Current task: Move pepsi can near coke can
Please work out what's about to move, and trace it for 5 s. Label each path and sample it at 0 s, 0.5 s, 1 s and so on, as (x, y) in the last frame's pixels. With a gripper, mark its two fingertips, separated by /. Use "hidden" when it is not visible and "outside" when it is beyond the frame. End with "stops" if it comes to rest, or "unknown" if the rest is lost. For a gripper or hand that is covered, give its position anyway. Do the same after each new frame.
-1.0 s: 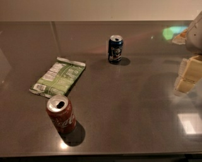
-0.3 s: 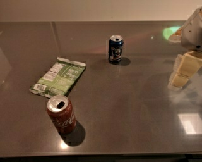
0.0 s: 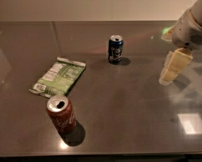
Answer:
robot gripper: (163, 83)/(162, 38) (151, 76)/(153, 35) (139, 69)/(143, 31) (132, 63)/(138, 30) (126, 58)/(133, 28) (124, 57)/(132, 30) (120, 56)/(129, 30) (116, 54)/(125, 31) (114, 53)/(122, 33) (114, 49)/(116, 42) (115, 51)/(118, 43)

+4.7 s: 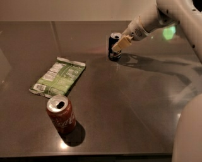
blue pepsi can: (116, 47) (117, 48) (117, 53) (116, 61) (115, 68) (109, 78) (101, 89) (98, 93) (95, 96) stops
robot gripper: (114, 49)/(116, 42) (116, 51)/(119, 43) (116, 57)/(119, 47) (116, 65)/(118, 54) (116, 73)/(117, 60) (109, 84)/(111, 69) (102, 96)/(102, 78) (98, 101)/(98, 83) (96, 104)/(95, 85) (97, 108)/(94, 82) (104, 120)/(97, 70)

